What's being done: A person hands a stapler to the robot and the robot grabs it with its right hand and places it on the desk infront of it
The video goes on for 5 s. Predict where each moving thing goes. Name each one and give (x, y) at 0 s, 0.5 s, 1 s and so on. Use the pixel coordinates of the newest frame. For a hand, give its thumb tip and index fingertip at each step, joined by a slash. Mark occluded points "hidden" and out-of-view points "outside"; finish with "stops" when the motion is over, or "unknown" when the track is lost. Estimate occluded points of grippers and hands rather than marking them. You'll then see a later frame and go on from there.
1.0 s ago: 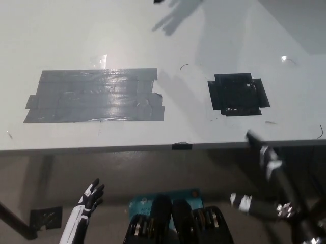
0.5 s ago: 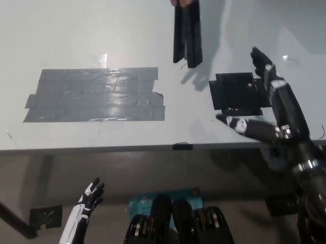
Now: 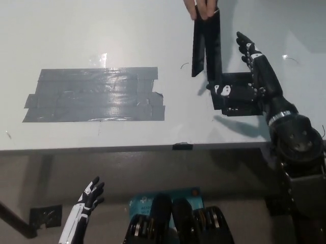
black stapler: (207, 45) (229, 51) (230, 53) (230, 58) (230, 65) (209, 90) (202, 96) stops
left robot hand: (103, 199)/(103, 183) (104, 198)/(103, 182) (104, 198)/(103, 182) (105, 201)/(104, 184) (108, 202)/(105, 184) (109, 199)/(106, 180) (112, 199)/(106, 177) (113, 200)/(109, 176) (112, 197)/(110, 176) (108, 187)/(108, 171) (106, 185)/(107, 170)
right robot hand: (207, 87)/(238, 33) (201, 68)/(236, 20) (201, 53)/(234, 16) (211, 53)/(234, 31) (213, 60)/(231, 43) (193, 88)/(206, 66) (191, 98)/(196, 67) (198, 89)/(205, 45) (216, 50)/(233, 0) (226, 75)/(265, 28) (221, 207)/(243, 140)
human hand: (216, 7)/(210, 16) (235, 13)/(229, 23) (233, 11)/(223, 20) (230, 20)/(219, 26) outside outside outside outside outside outside outside

